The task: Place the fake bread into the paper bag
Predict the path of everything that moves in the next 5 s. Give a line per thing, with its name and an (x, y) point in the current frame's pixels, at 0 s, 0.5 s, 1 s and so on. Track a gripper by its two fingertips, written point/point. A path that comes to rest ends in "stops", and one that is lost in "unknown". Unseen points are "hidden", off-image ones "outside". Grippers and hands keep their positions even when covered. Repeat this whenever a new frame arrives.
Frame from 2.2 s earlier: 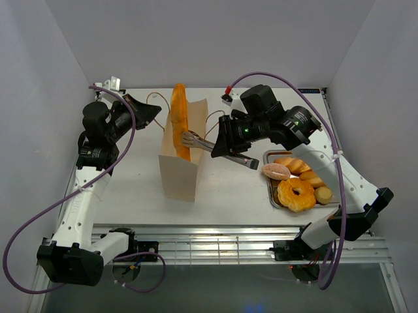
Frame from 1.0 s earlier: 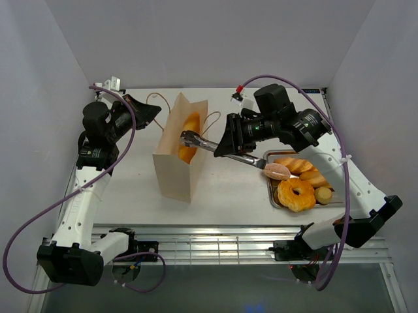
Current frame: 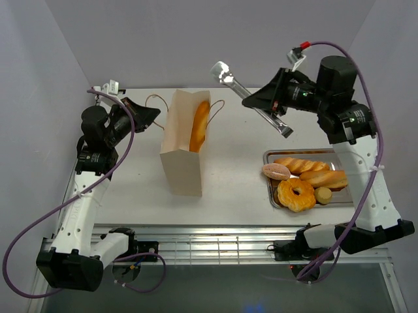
brown paper bag: (185, 143) (185, 143) (185, 143) (187, 144) (190, 144) (192, 145) stops
long baguette: (200, 128) (199, 128) (197, 128) (199, 129) (203, 130) (207, 131) stops
metal tongs: (251, 100) (301, 119) (299, 135) (300, 144) (303, 156) (305, 167) (307, 167) (308, 165) (309, 165) (310, 168) (310, 168)
robot's left gripper: (158, 109)/(158, 109) (157, 110)/(157, 110) (156, 114)/(156, 114) (161, 132)/(161, 132) (164, 150)/(164, 150) (162, 123)/(162, 123) (170, 130)/(173, 127) (163, 127)/(168, 123) (161, 115)/(166, 110) (164, 115)/(164, 115) (164, 117)/(164, 117)
robot's right gripper: (244, 101)/(244, 101) (293, 123)/(294, 124) (293, 134)/(293, 135) (300, 146)/(301, 147) (296, 163)/(296, 164) (295, 166)/(295, 168) (295, 165)/(296, 167) (296, 162)/(297, 164) (297, 160)/(298, 162) (300, 166)/(300, 169) (303, 165)/(303, 171)

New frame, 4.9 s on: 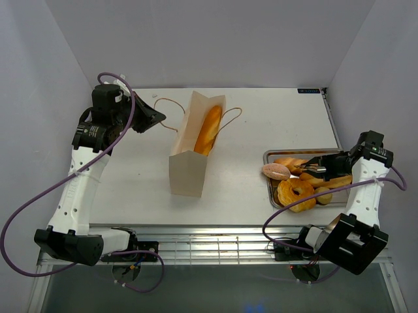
metal tongs: (311, 168) (308, 170) (307, 171) (307, 170) (307, 170) (307, 170) (306, 170) (306, 171) (311, 166) (325, 162) (331, 172)
robot's right gripper: (302, 165)/(303, 170) (300, 168)/(301, 176) (301, 165)/(302, 176) (303, 161)/(304, 173) (302, 163)/(302, 174) (302, 163)/(302, 174) (302, 163)/(302, 175) (301, 165)/(301, 176) (305, 158)/(305, 170) (326, 154)/(326, 166) (328, 166)/(329, 179)

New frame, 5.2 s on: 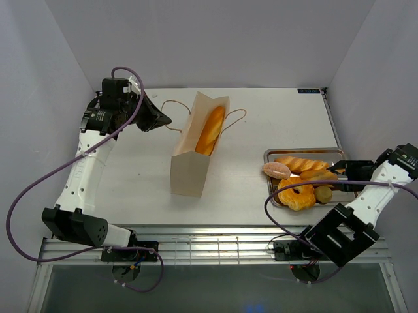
short golden loaf: (323, 177) (324, 177) (324, 177) (323, 177) (322, 176) (319, 176) (317, 175) (319, 173) (325, 161) (312, 117) (268, 65)
metal tongs: (334, 177) (336, 177) (336, 177) (336, 176) (336, 174) (333, 175) (331, 174) (333, 172) (338, 161) (327, 127) (293, 88)
robot's right gripper: (328, 170)/(329, 182) (328, 172)/(329, 185) (329, 171)/(330, 185) (330, 170)/(331, 184) (331, 169)/(332, 182) (329, 171)/(330, 182) (326, 172)/(327, 181) (330, 169)/(330, 177) (337, 162)/(338, 170) (325, 121)/(326, 128) (269, 74)/(270, 80)

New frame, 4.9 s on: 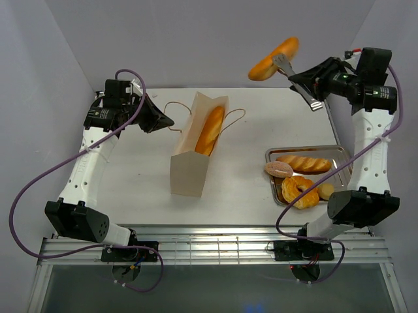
short golden loaf: (274, 59) (252, 80) (230, 100) (207, 120) (205, 124) (204, 125) (205, 127) (210, 130) (214, 132) stops
metal tongs: (297, 83) (281, 101) (265, 119) (249, 137) (247, 139) (246, 139) (245, 136) (243, 125) (248, 112) (286, 101) (294, 140)
robot's right gripper: (289, 79)/(290, 85) (239, 108)/(241, 113) (241, 129)/(243, 132) (240, 137)/(243, 140) (238, 139)/(240, 144) (237, 138)/(241, 144) (237, 138)/(241, 146) (238, 139)/(239, 142) (237, 112)/(238, 114) (287, 97)/(287, 99) (288, 139)/(289, 142)

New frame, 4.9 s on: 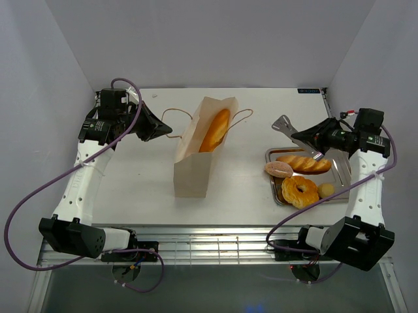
brown paper bag: (201, 147) (201, 147) (201, 148) (201, 148) (198, 150) (195, 153) (195, 154) (194, 155) (193, 156) (194, 159) (189, 155)
long baguette: (217, 136) (217, 136) (217, 135) (217, 135) (211, 136) (205, 138) (204, 141) (204, 144) (203, 147) (205, 154) (202, 154)
short golden loaf: (215, 132) (215, 132) (215, 132) (215, 132) (209, 133) (203, 135) (203, 138) (202, 141) (202, 144) (204, 151) (201, 151)
metal tongs: (298, 138) (272, 159) (257, 169) (242, 177) (235, 176) (229, 176) (238, 177) (249, 179) (259, 180) (270, 184) (274, 180)
robot's left gripper: (171, 130)/(171, 130) (172, 130)/(172, 130) (173, 137)/(173, 137) (175, 140)/(175, 140) (173, 144)/(173, 144) (170, 150)/(170, 150) (170, 147)/(170, 147) (172, 145)/(172, 145) (169, 131)/(169, 131) (170, 130)/(170, 130) (171, 118)/(171, 118)
robot's right gripper: (291, 136)/(292, 139) (263, 160)/(265, 162) (250, 176)/(253, 177) (237, 177)/(245, 177) (226, 177)/(243, 175) (223, 178)/(236, 176) (227, 182)/(229, 182) (244, 166)/(245, 166) (256, 179)/(256, 179) (265, 184)/(266, 186) (269, 179)/(270, 181)

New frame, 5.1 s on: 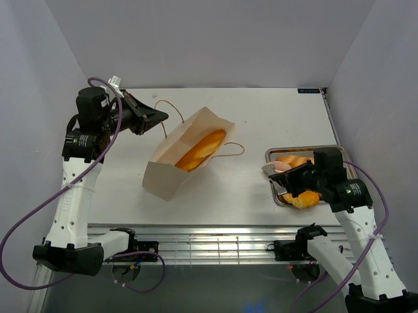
metal tongs: (275, 179) (277, 178) (279, 180) (279, 178) (278, 175) (277, 173) (277, 172) stops
robot's right gripper: (270, 177)/(270, 179) (272, 173)/(273, 178) (275, 175)/(277, 185) (275, 172)/(277, 184) (274, 169)/(276, 182) (274, 169)/(277, 181) (273, 164)/(273, 177) (273, 167)/(272, 180) (276, 166)/(274, 179) (277, 163)/(276, 176) (277, 166)/(276, 174)

